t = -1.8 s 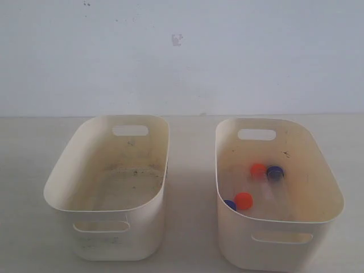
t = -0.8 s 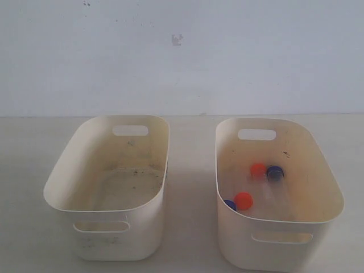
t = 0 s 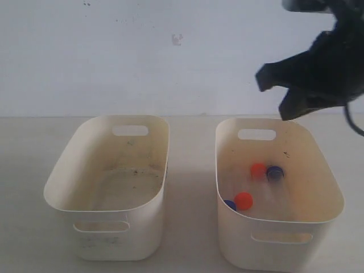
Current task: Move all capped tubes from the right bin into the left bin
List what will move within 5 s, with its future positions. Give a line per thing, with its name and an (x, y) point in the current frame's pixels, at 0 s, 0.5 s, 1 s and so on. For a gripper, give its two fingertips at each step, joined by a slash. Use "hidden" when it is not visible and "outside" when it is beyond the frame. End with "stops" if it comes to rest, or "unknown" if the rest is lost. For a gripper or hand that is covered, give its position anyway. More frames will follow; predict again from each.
orange-capped clear tube: (241, 188) (241, 188) (241, 188) (241, 188) (240, 188) (237, 188) (235, 188) (239, 187) (246, 187) (263, 135) (153, 107)
orange-capped clear tube: (263, 185) (263, 185) (263, 185) (263, 185) (261, 185) (255, 185) (253, 185) (255, 186) (260, 186) (264, 187) (264, 187)
cream plastic bin: (276, 195) (276, 195) (276, 195) (276, 195) (275, 195) (272, 194) stops
robot's right gripper: (274, 110)/(274, 110) (237, 166)/(238, 166) (238, 158)/(252, 159) (235, 166)/(254, 168) (232, 173)/(250, 175) (226, 169)/(244, 172) (218, 176)/(246, 180) (221, 187)/(246, 190) (227, 183)/(243, 185) (238, 130)/(257, 131) (124, 100)/(145, 106)

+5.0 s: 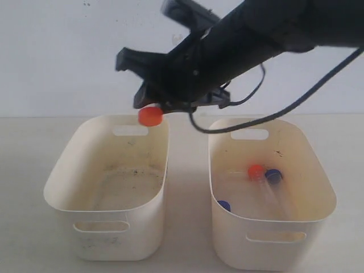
orange-capped clear tube: (153, 107) (129, 147) (109, 217) hidden hidden hidden hidden hidden hidden hidden hidden
robot's right gripper: (124, 100)/(145, 106) (101, 141)/(123, 146) (95, 130)/(130, 139) (218, 104)/(219, 104) (241, 149)/(242, 149) (247, 159)/(248, 159) (245, 165)/(246, 165) (250, 160)/(251, 160) (252, 159)/(253, 159) (250, 160)/(251, 160) (252, 167)/(253, 167)

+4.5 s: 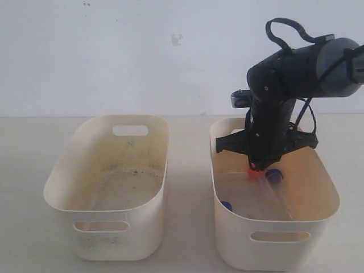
orange-capped clear tube: (264, 187) (265, 187) (265, 188) (265, 188) (263, 188) (262, 174) (261, 137) (216, 112) (142, 137) (133, 182) (144, 193)
cream plastic bin: (272, 194) (274, 194) (275, 193) (276, 193) (274, 192) (273, 190) (271, 187) stops
robot's right gripper: (250, 160)/(251, 160) (252, 167)/(253, 167) (241, 178)/(263, 177) (245, 183)/(267, 180) (242, 187)/(264, 185) (244, 184)/(261, 183) (246, 141)/(264, 140) (200, 96)/(219, 95) (115, 143)/(136, 143) (98, 147)/(136, 148) (189, 105)/(189, 105)

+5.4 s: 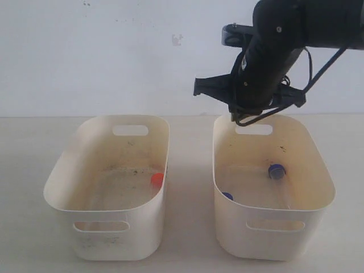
robot's right gripper: (226, 113)/(227, 113) (236, 149)/(236, 149) (256, 148)/(256, 148) (258, 158)/(258, 158) (255, 157)/(255, 157) (255, 156)/(255, 156) (254, 156)/(254, 156) (258, 171)/(258, 171) (228, 175)/(264, 175) (228, 180)/(271, 176) (232, 175)/(276, 169)

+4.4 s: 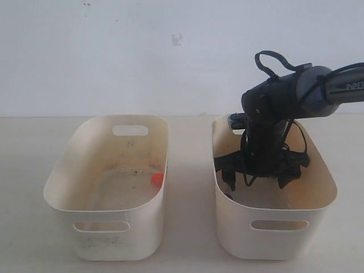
blue-capped clear tube: (280, 188) (284, 188) (288, 188) (286, 187) (282, 186) (281, 185) (284, 186) (283, 186) (278, 182) (275, 179) (274, 179)
blue-capped clear tube: (225, 188) (229, 188) (234, 189) hidden hidden hidden hidden hidden (235, 187) hidden hidden
cream plastic bin: (271, 187) (276, 187) (281, 187) (280, 187) (277, 186) (278, 187) (283, 187) (283, 187) (280, 183) (278, 180) (278, 180)
robot's right gripper: (227, 180)/(271, 177) (231, 175)/(274, 170) (239, 175)/(283, 168) (239, 191)/(281, 181) (217, 175)/(260, 171) (238, 172)/(281, 162) (241, 184)/(284, 174) (240, 184)/(279, 174) (246, 185)/(269, 180) (245, 173)/(289, 159) (235, 171)/(279, 162)

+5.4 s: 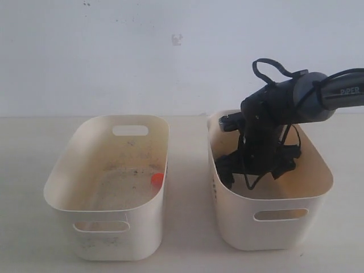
blue-capped clear tube: (265, 178) (255, 176) (247, 176) (241, 176) (237, 138) (161, 130) (120, 147) (131, 194) (134, 204) stops
cream plastic bin: (267, 180) (260, 179) (250, 180) (245, 180) stops
robot's right gripper: (221, 178)/(263, 168) (211, 168)/(252, 158) (209, 171)/(232, 166) (208, 171)/(223, 168) (216, 126)/(233, 125) (160, 104)/(180, 104) (90, 134)/(112, 132) (82, 136)/(120, 132) (200, 97)/(230, 90) (202, 147)/(228, 137) (210, 170)/(236, 159)

